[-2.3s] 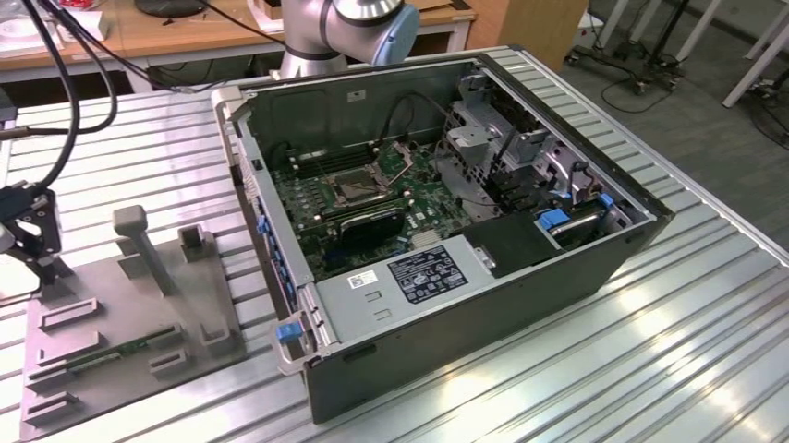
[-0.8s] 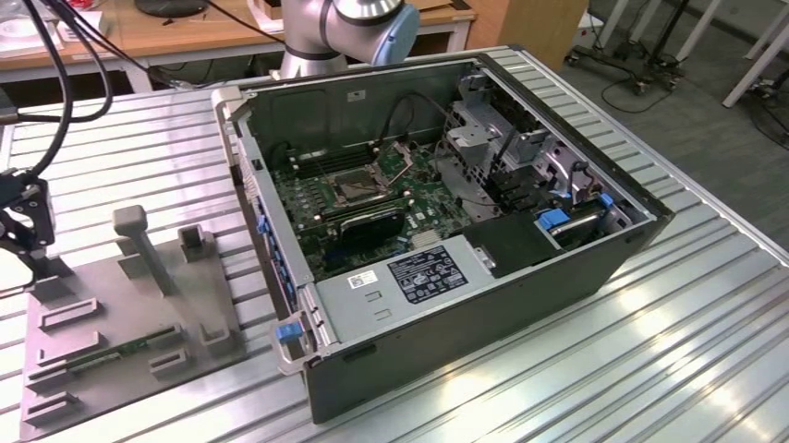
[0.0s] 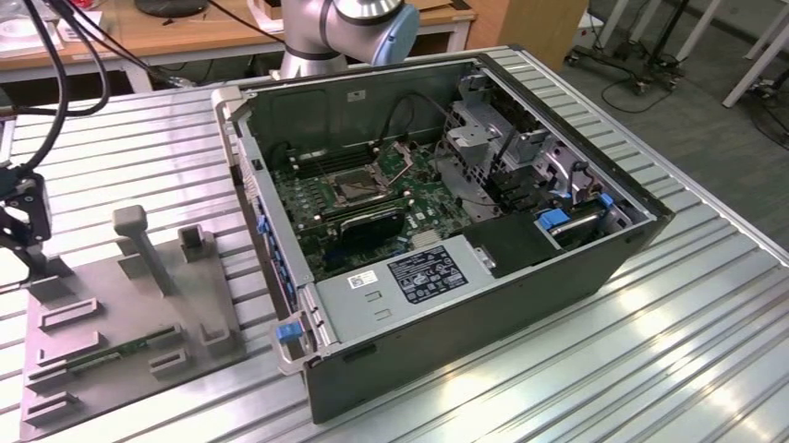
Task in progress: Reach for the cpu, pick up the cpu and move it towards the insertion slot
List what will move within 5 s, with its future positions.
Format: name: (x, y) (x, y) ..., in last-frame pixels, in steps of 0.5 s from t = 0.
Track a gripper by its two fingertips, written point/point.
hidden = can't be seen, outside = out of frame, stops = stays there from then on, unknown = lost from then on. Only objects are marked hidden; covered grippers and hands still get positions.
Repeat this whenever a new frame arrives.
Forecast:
square silver CPU: (1, 268) (0, 266) (0, 264) (0, 262) (0, 259) (0, 257) (0, 254) (0, 252) (0, 249) stops
black two-finger gripper: (0, 283)/(38, 271) (0, 281)/(36, 268) (0, 279)/(34, 267) (0, 277)/(33, 265) (0, 276)/(31, 264) (0, 274)/(29, 262) (0, 271)/(26, 259) (0, 269)/(24, 257) (0, 266)/(22, 254) (0, 263)/(19, 251) (0, 261)/(17, 248)

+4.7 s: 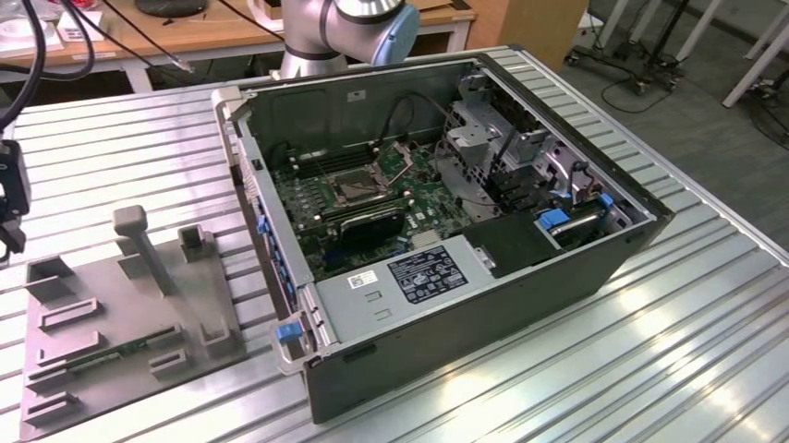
black two-finger gripper: (0, 262)/(18, 250) (0, 260)/(16, 247) (0, 257)/(13, 245) (0, 254)/(11, 242) (0, 251)/(9, 239) (0, 248)/(6, 236) (0, 245)/(3, 233) (0, 242)/(1, 229) (0, 239)/(0, 226) outside outside

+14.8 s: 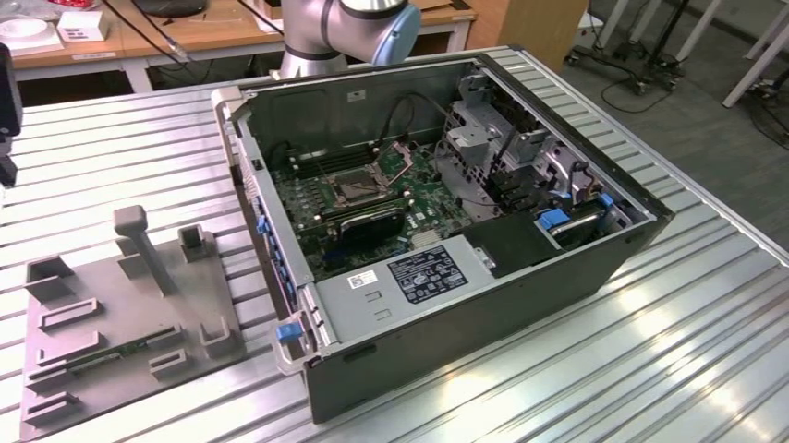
square silver CPU: hidden hidden hidden (0, 173) (0, 172) (0, 171) (0, 171) (0, 170) (5, 169) (12, 168) (18, 167)
black two-finger gripper: (0, 197)/(11, 183) (0, 196)/(17, 182) (0, 195)/(23, 182) (0, 194)/(28, 181) (0, 193)/(32, 180) (0, 192)/(36, 179) (0, 192)/(41, 178) (0, 191)/(46, 177) (0, 190)/(51, 176) (0, 189)/(58, 175) (0, 187)/(64, 174)

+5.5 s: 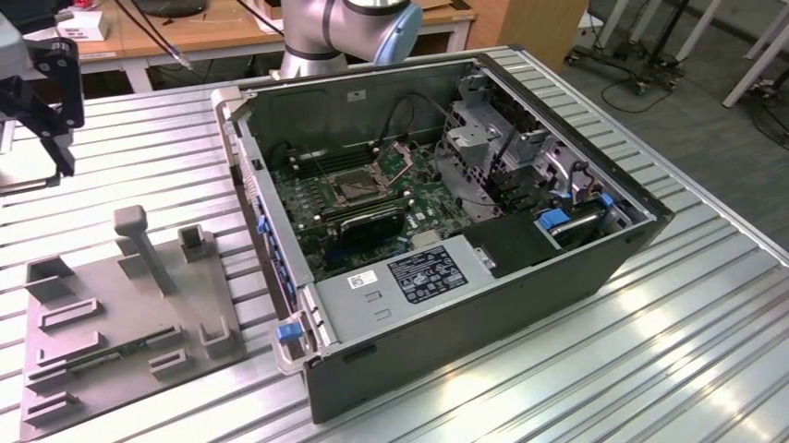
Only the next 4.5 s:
square silver CPU: (23, 166) (29, 165) (35, 164) (40, 163) (46, 163) (51, 162) (57, 161) (63, 160) (69, 159) (73, 158)
black two-finger gripper: (0, 186)/(69, 172) (4, 185)/(74, 171) (7, 184)/(80, 171) (11, 183)/(85, 170) (14, 182)/(90, 169) (19, 181)/(96, 168) (25, 180)/(101, 167) (30, 179)/(107, 166) (36, 178)/(112, 165) (40, 178)/(116, 164)

